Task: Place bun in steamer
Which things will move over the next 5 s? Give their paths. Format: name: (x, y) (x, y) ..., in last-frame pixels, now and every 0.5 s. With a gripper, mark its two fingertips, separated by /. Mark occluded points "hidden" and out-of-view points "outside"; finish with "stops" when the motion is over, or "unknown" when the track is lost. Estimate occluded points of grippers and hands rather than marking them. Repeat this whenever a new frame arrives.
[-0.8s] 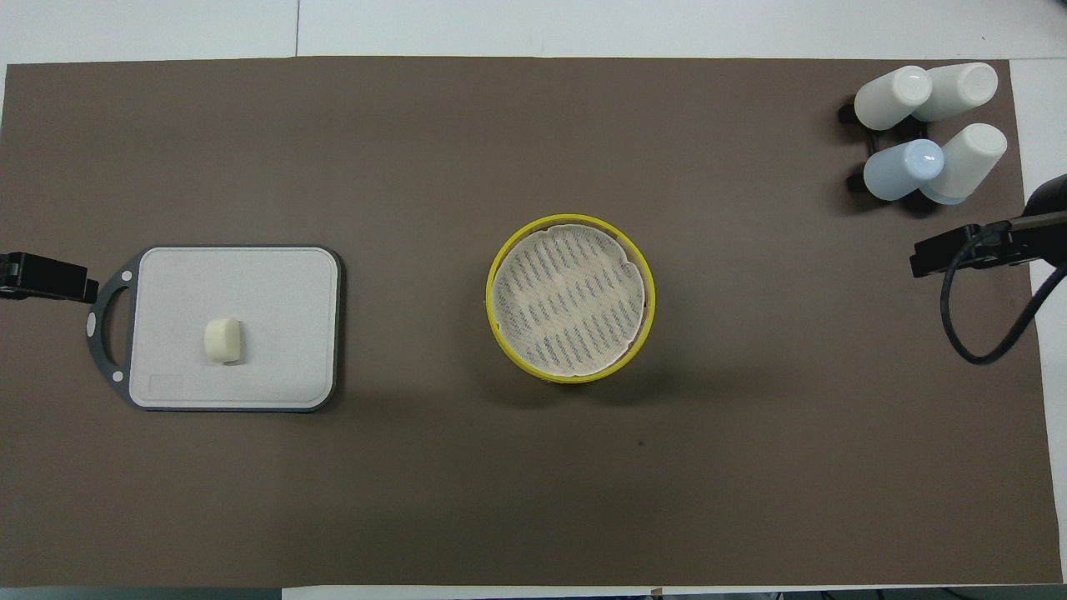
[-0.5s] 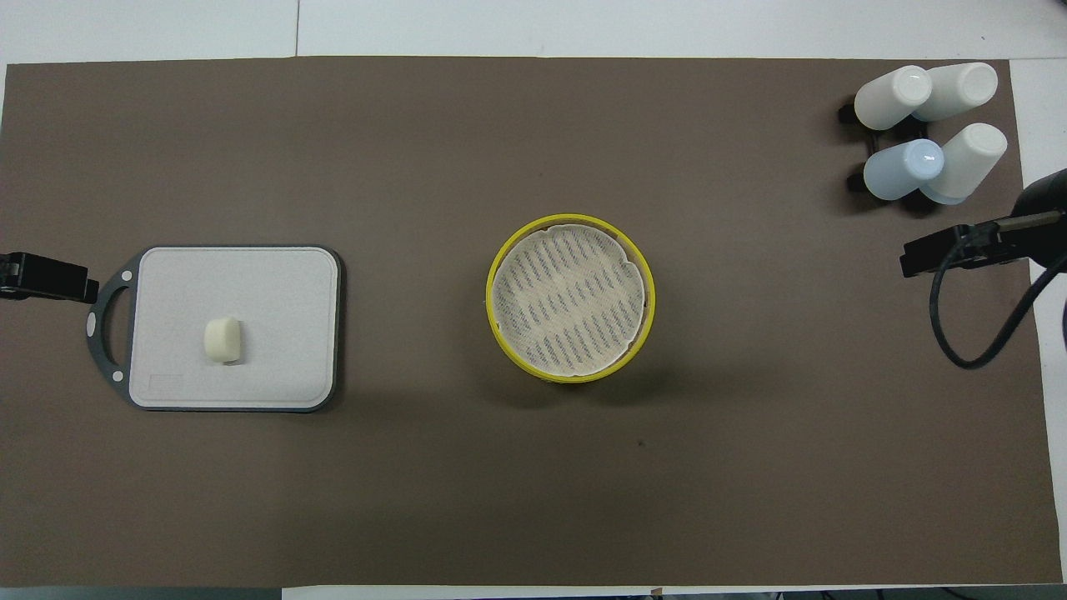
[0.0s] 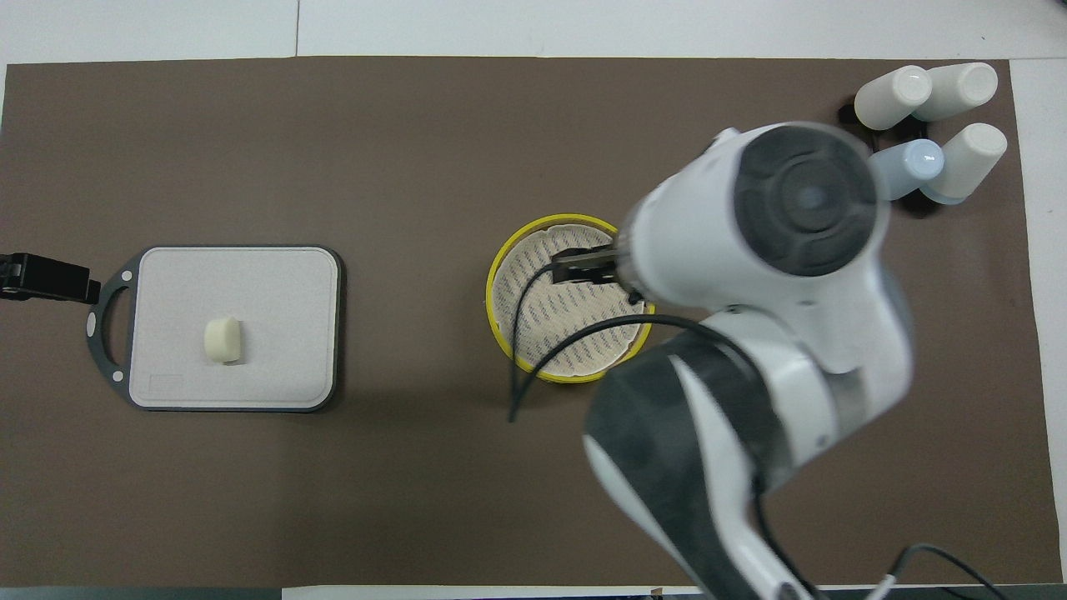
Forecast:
small white bun: (223, 340) (223, 340) (223, 340) (223, 340) (223, 340) (329, 272) hidden hidden hidden (567, 322) (567, 322)
yellow-rimmed woven steamer lid: (570, 297) (570, 297) (572, 297) (606, 281) hidden (970, 183) (950, 146) (954, 147) (929, 158) (902, 168) hidden
robot's left gripper: (88, 292)/outside (168, 315)/(93, 317) (242, 330)/(181, 337) (249, 333)/(197, 340) (237, 336)/(216, 339) (316, 252)/(293, 261) (561, 288)/(539, 297) (576, 316)/(555, 325) (584, 302)/(528, 329) (331, 278)/(256, 303) (160, 286)/(75, 294)
robot's right gripper: (646, 267)/(566, 272) (544, 299)/(476, 299) (531, 317)/(470, 318) (501, 319)/(489, 319) (661, 252)/(654, 254) (915, 247)/(909, 252) (921, 218)/(918, 225) (930, 224)/(927, 231) (930, 223)/(926, 230) (776, 243)/(770, 248) (576, 281)/(569, 282)

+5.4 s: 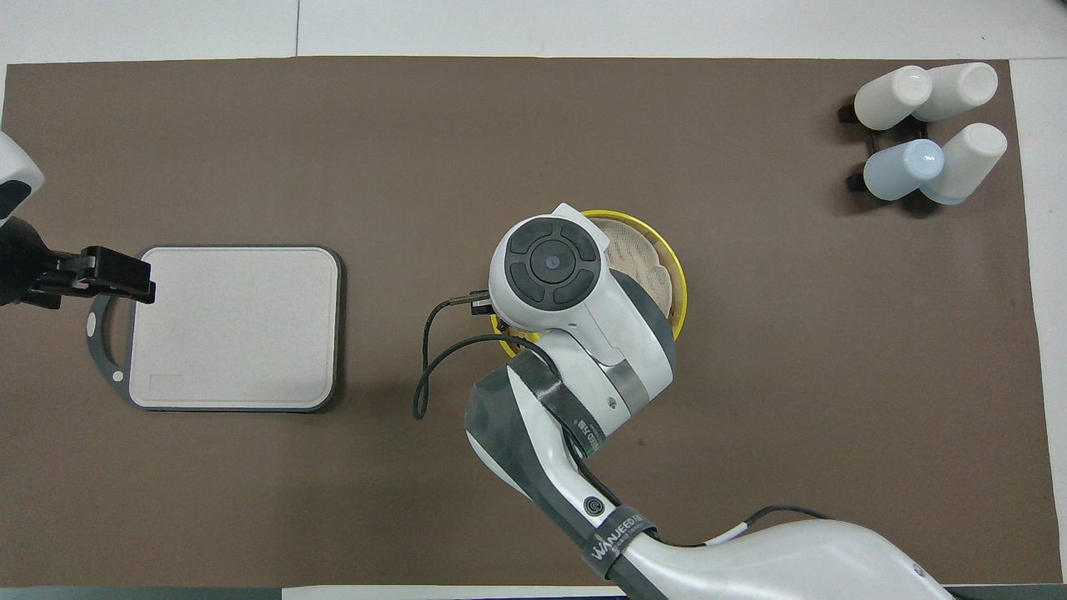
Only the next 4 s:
yellow-rimmed woven steamer lid: (600, 293) (588, 292) (576, 293) stops
robot's right gripper: (525, 304)/(518, 304) (508, 304)/(502, 304) (491, 304)/(484, 304) (491, 304)/(484, 304) (522, 302)/(478, 303) (656, 247)/(581, 251) (881, 255)/(794, 259) (943, 285)/(852, 288) (969, 291)/(877, 292)

